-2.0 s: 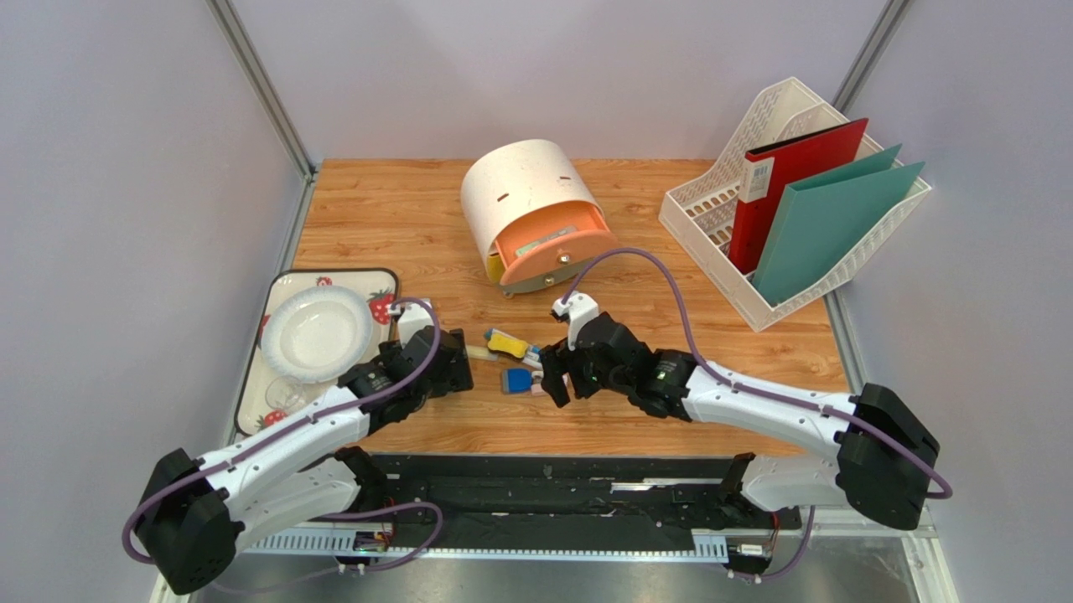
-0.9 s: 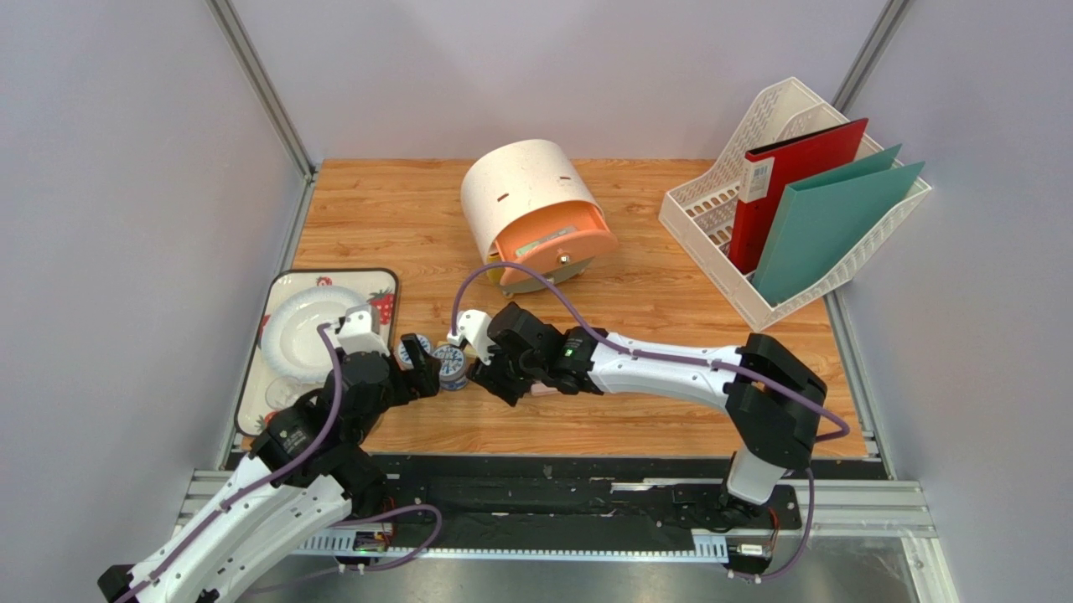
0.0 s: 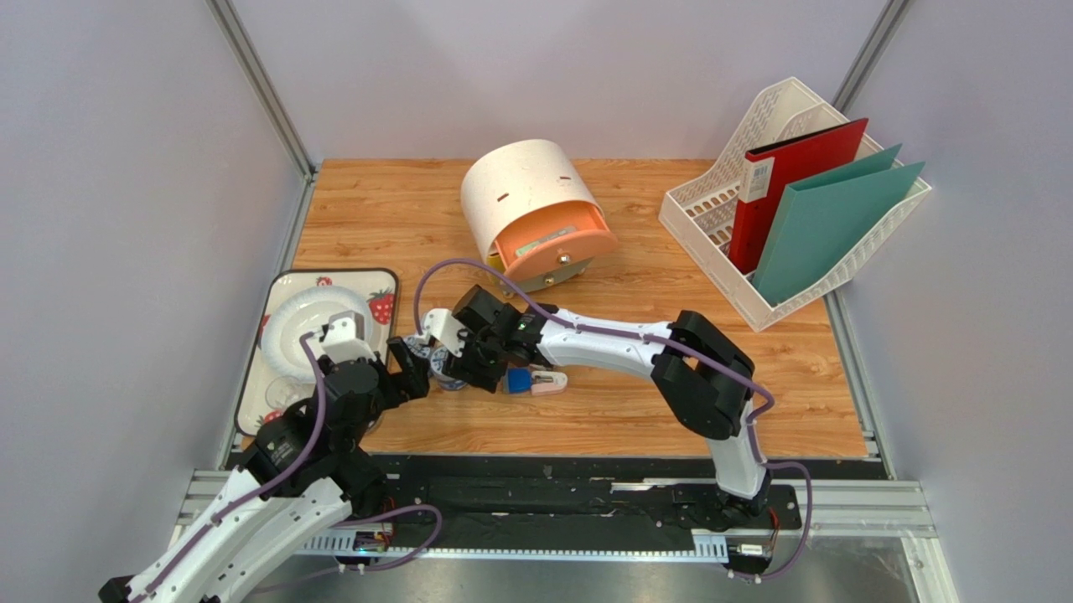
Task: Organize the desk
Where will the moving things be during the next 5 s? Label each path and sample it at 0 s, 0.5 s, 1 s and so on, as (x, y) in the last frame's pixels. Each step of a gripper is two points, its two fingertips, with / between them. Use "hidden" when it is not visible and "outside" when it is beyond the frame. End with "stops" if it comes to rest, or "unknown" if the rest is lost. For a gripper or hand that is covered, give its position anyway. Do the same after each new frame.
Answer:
robot's right gripper: (474, 383)/(481, 357) (472, 370)/(478, 348) (478, 375)/(483, 358) (480, 362)/(481, 357) (490, 363)/(490, 362) (487, 362)/(489, 356) (483, 359)/(484, 358) (484, 357)/(484, 357) (486, 354)/(491, 344) (471, 353)/(480, 333) (478, 361)/(487, 339)

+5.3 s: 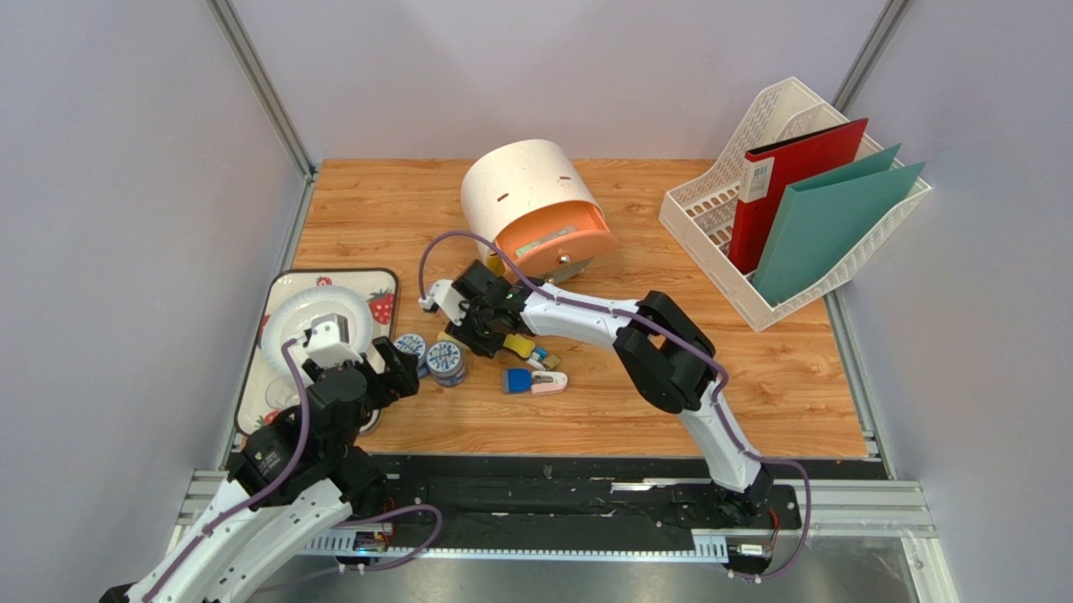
yellow highlighter: (461, 342) (461, 342) (463, 333) (463, 315) (459, 294) (485, 252) (508, 228) hidden (566, 189) (558, 210) (551, 213)
robot's left gripper: (368, 367)/(414, 354) (368, 367)/(414, 354) (368, 368)/(414, 354) (368, 368)/(413, 355) (366, 368)/(412, 355) (363, 358)/(410, 347) (388, 336)/(439, 337) (418, 312)/(468, 318) (422, 302)/(471, 306) (429, 299)/(476, 303) (428, 296)/(476, 299)
robot's right gripper: (479, 352)/(484, 342) (480, 351)/(484, 342) (483, 345)/(488, 336) (480, 323)/(485, 314) (480, 308)/(486, 298) (505, 275)/(513, 264) (562, 235)/(571, 224) (593, 185)/(600, 173) (588, 218)/(592, 208) (584, 224)/(587, 215) (576, 228)/(579, 219)

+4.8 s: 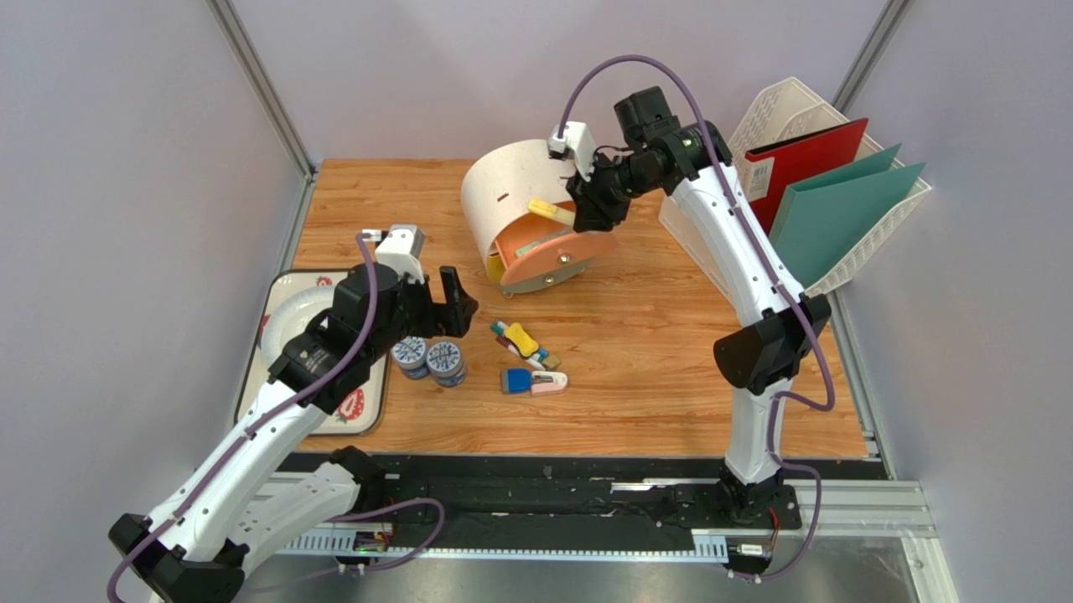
yellow highlighter: (553, 213) (550, 217) (550, 236) hidden hidden hidden hidden hidden hidden hidden hidden
robot's right gripper: (578, 228)/(582, 218) (577, 227)/(580, 217) (574, 227)/(581, 210) (579, 204)/(594, 177) (599, 234)/(642, 196) (585, 311)/(623, 290) (583, 327)/(623, 329) (583, 317)/(624, 321) (576, 317)/(616, 322) (585, 321)/(628, 323) (583, 320)/(625, 321)

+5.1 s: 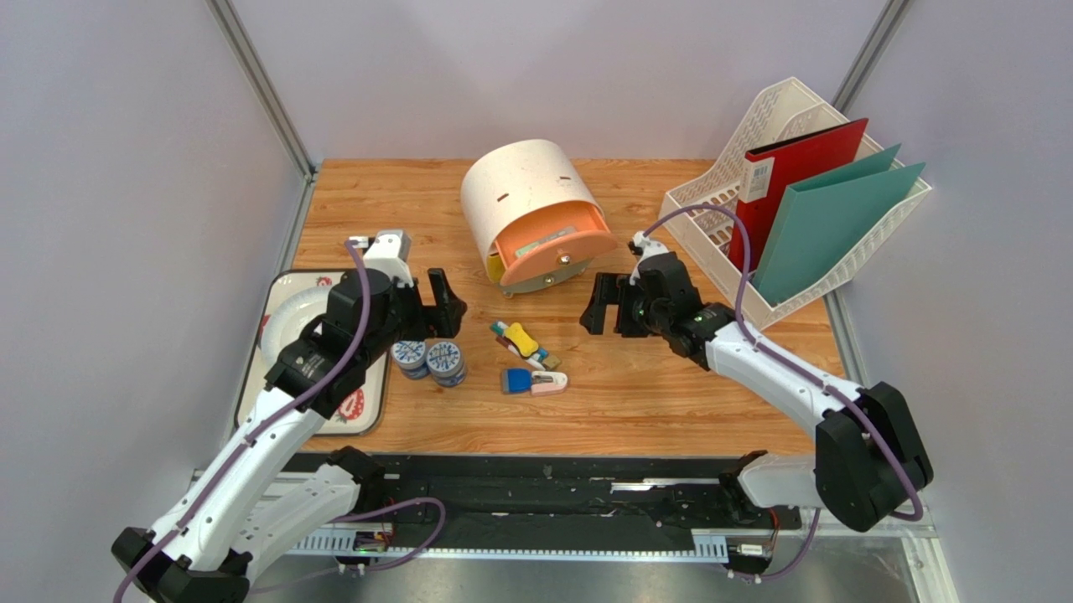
robot's left gripper: (416, 303)/(463, 303) (420, 284)/(468, 287) (424, 282)/(471, 284) (426, 291)/(472, 292) (440, 287)/(485, 284) (445, 272)/(489, 266) (442, 262)/(484, 255) (414, 264)/(459, 255) (399, 276)/(445, 268) (398, 281)/(444, 273) (399, 285)/(444, 276)
robot's right gripper: (581, 321)/(624, 321) (574, 312)/(616, 312) (573, 297)/(616, 296) (578, 296)/(621, 299) (592, 302)/(635, 307) (588, 324)/(627, 327) (571, 345)/(611, 343) (556, 338)/(597, 336) (519, 347)/(558, 339) (512, 345)/(546, 334) (525, 346)/(539, 341)

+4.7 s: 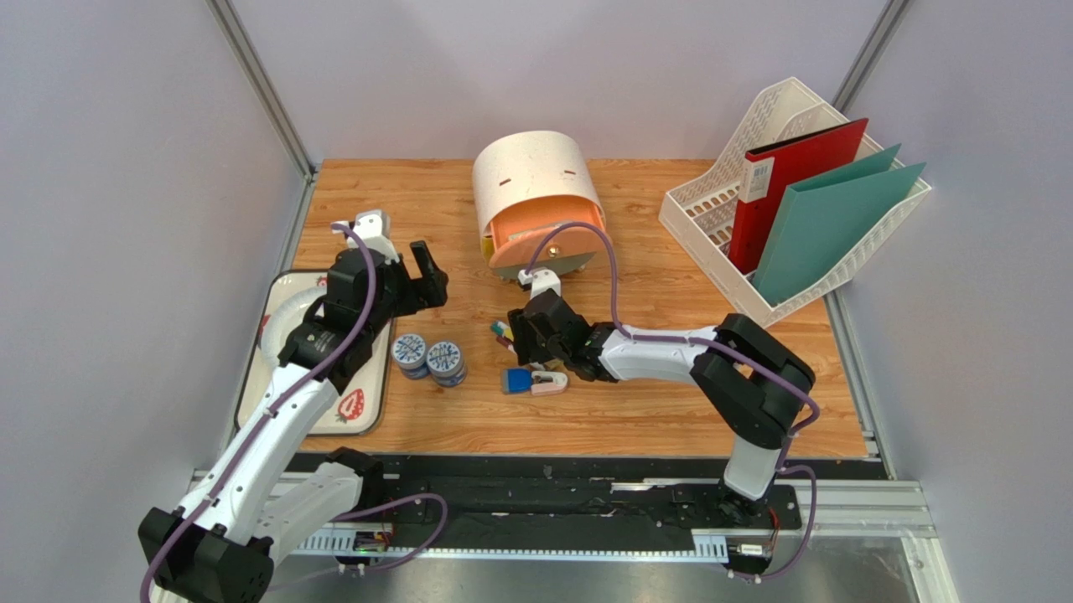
yellow bone-shaped eraser: hidden (540, 340) (567, 340) hidden hidden (557, 384) stops
white marker with brown cap: (520, 353) (520, 353) (519, 354) (517, 358) (511, 362) hidden hidden hidden hidden (510, 348) (519, 299)
pink and white mini stapler: (550, 382) (550, 382) (549, 384) (541, 394) (528, 402) stops
small tan eraser: (552, 362) hidden (551, 363) (547, 370) hidden hidden hidden (526, 379) stops
robot's right gripper: (516, 346)/(540, 338) (542, 350)/(555, 345) (570, 352)/(584, 349) (563, 384)/(577, 380) (548, 394)/(582, 380) (498, 360)/(527, 344) (503, 364)/(525, 354) (505, 364)/(519, 358) (507, 356)/(511, 354) (503, 342)/(507, 340) (503, 305)/(507, 303)

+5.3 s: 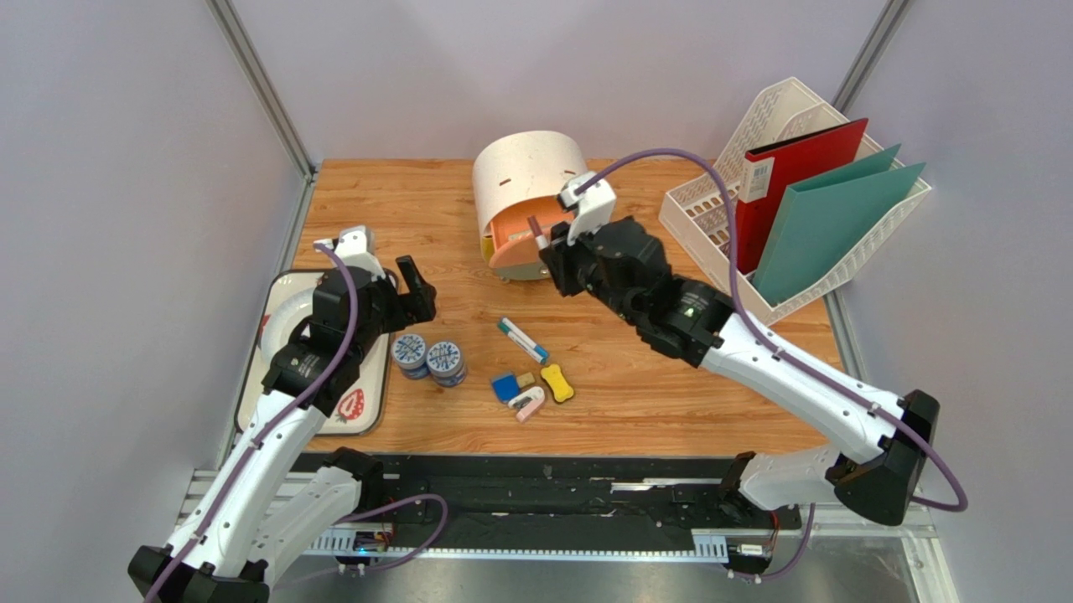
white marker with brown cap: (543, 243) (571, 201) (557, 181) (545, 200) (548, 209) (551, 224) (552, 215) stops
robot's right gripper: (544, 252)/(549, 250) (574, 209)/(579, 207) (559, 187)/(563, 183) (547, 206)/(549, 201) (550, 214)/(552, 210) (551, 219)/(556, 207) (556, 186)/(575, 156) (566, 218)/(604, 187) (568, 305)/(601, 297) (574, 335)/(618, 320) (547, 359)/(575, 346)

